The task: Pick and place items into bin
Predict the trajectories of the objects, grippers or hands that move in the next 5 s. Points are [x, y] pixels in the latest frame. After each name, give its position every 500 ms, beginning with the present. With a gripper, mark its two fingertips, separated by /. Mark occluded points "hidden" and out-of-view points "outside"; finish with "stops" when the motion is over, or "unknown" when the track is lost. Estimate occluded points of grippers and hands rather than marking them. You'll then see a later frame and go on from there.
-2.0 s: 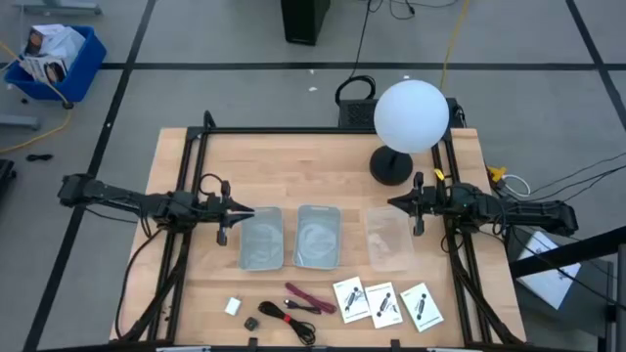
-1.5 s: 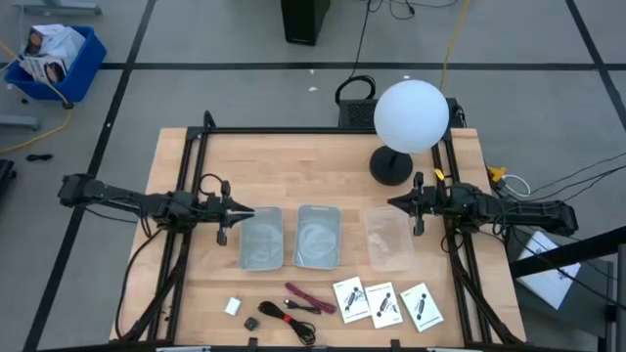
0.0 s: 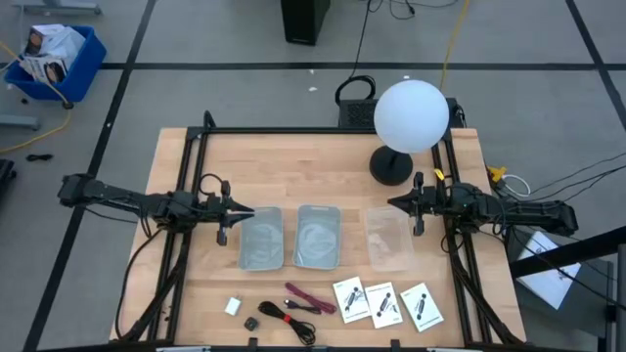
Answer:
robot's left gripper: [254, 211]/[254, 215] [254, 211]/[254, 215] [254, 209]/[254, 213] [251, 204]/[250, 208] [249, 200]/[249, 205] [251, 201]/[251, 206] [251, 199]/[251, 204] [248, 197]/[249, 201] stops
robot's right gripper: [387, 204]/[387, 204] [387, 204]/[387, 204] [387, 204]/[387, 204] [387, 202]/[387, 202] [392, 198]/[392, 198] [386, 211]/[385, 198] [374, 266]/[369, 248] [390, 309]/[391, 294] [385, 313]/[392, 303] [389, 313]/[396, 305] [390, 314]/[398, 306]

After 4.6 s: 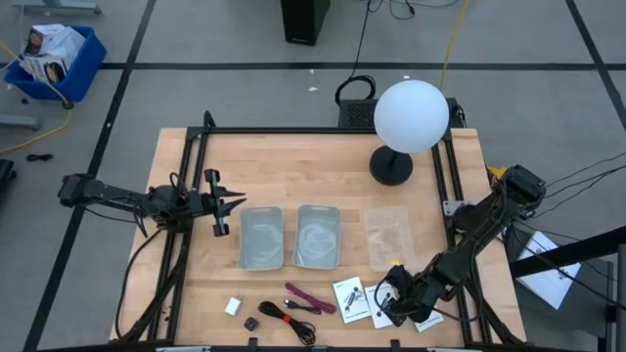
white product box: [383, 304] [383, 304] [383, 304] [383, 304] [383, 304] [379, 301] [376, 298] [374, 286] [382, 242] [387, 231] [387, 237]
robot's right gripper: [389, 314]/[397, 306] [391, 315]/[399, 307] [395, 312]/[404, 305] [396, 306]/[405, 300] [393, 308]/[400, 303] [395, 307]/[395, 307] [394, 302]/[394, 302] [384, 277]/[384, 277] [398, 241]/[398, 241] [404, 230]/[404, 230] [402, 237]/[402, 237]

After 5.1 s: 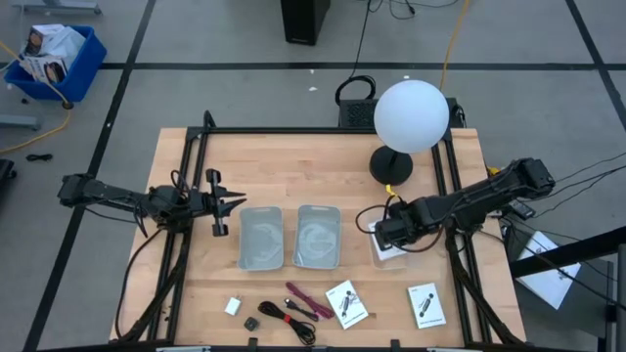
robot's right gripper: [402, 239]/[402, 239] [401, 241]/[401, 241] [400, 243]/[400, 243] [398, 245]/[404, 243] [391, 236]/[400, 233] [368, 232]/[368, 232] [342, 267]/[342, 267] [331, 296]/[331, 295] [327, 296]/[328, 292] [348, 307]/[350, 304] [350, 303]/[355, 299]

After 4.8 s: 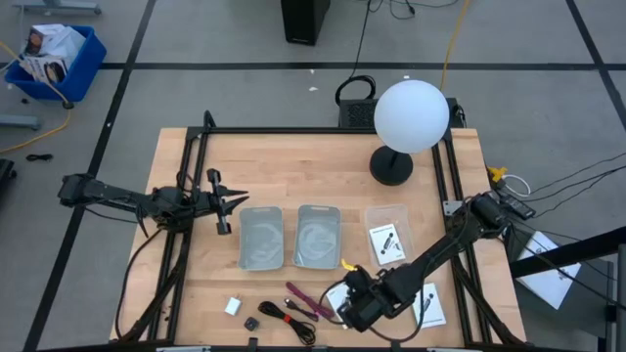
white product box: [346, 304] [346, 304] [347, 304] [349, 303] [348, 308] [340, 303] [345, 275] [386, 237] [390, 233] [387, 235] [387, 238]
robot's right gripper: [354, 300]/[356, 298] [358, 304]/[366, 299] [358, 299]/[367, 295] [356, 297]/[363, 293] [359, 303]/[359, 303] [351, 297]/[351, 297] [357, 265]/[357, 265] [403, 228]/[403, 228] [410, 225]/[410, 225] [409, 225]/[409, 225] [400, 233]/[400, 233]

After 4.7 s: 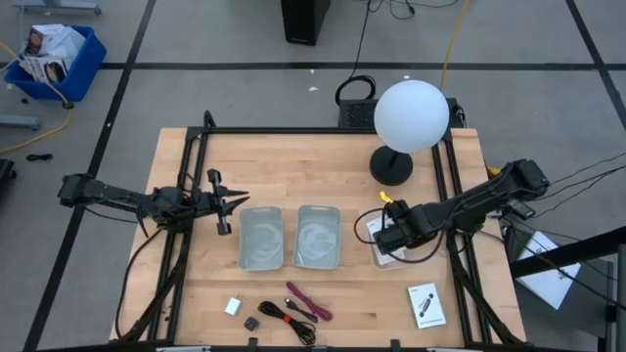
robot's right gripper: [400, 230]/[400, 230] [401, 235]/[401, 235] [400, 235]/[400, 235] [399, 235]/[403, 233] [399, 236]/[410, 231] [402, 289]/[412, 285] [410, 304]/[421, 298] [411, 311]/[433, 302] [419, 310]/[442, 301] [419, 301]/[442, 293] [416, 305]/[438, 294]

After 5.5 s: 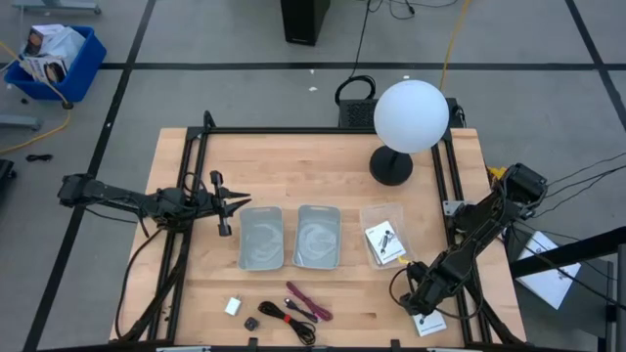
white product box: [426, 313] [426, 313] [424, 309] [422, 306] [420, 302] [412, 294] [404, 277] [396, 257] [391, 246] [389, 242] [386, 237]
robot's right gripper: [414, 303]/[435, 291] [413, 301]/[433, 289] [422, 301]/[433, 296] [431, 299]/[431, 299] [428, 289]/[428, 289] [424, 283]/[424, 283] [407, 273]/[407, 273] [403, 249]/[403, 249] [404, 225]/[404, 225] [399, 215]/[399, 215] [397, 219]/[397, 219]

